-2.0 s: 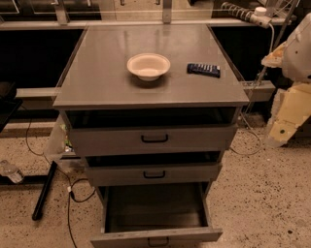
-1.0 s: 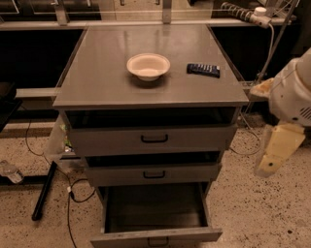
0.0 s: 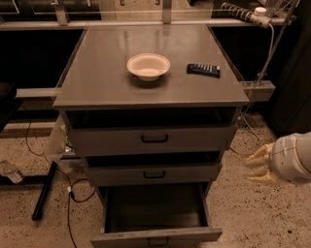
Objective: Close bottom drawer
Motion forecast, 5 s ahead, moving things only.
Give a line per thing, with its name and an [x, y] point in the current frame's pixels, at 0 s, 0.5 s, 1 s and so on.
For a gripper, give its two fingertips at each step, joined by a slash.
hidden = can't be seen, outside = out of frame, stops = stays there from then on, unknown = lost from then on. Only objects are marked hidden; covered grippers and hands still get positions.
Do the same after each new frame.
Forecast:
robot gripper with yellow fingers: [244, 163]/[246, 177] [240, 171]/[242, 176] [238, 174]/[240, 179] [230, 190]/[232, 195] [223, 202]/[224, 207] [217, 209]/[219, 214] [215, 209]/[216, 215] [211, 214]/[213, 219] [206, 225]/[207, 229] [202, 234]/[203, 238] [198, 242]/[199, 245]

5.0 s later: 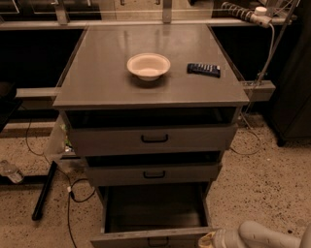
gray drawer with black handle: [156, 213] [156, 212] [156, 211] [156, 211] [156, 208] [155, 202] [155, 191] [154, 188] stops
robot gripper with yellow fingers: [198, 242]/[199, 245] [195, 239]/[196, 242] [191, 236]/[192, 240] [191, 236]/[192, 240] [193, 231]/[193, 244] [194, 222]/[193, 245] [191, 214]/[189, 234] [187, 208]/[187, 214] [186, 205]/[186, 207] [186, 204]/[187, 207] [189, 200]/[189, 215]

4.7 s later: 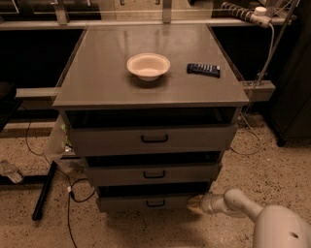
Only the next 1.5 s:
robot gripper with yellow fingers: [187, 204]/[187, 206] [190, 198]/[189, 219] [195, 195]/[191, 226] [198, 194]/[191, 229]

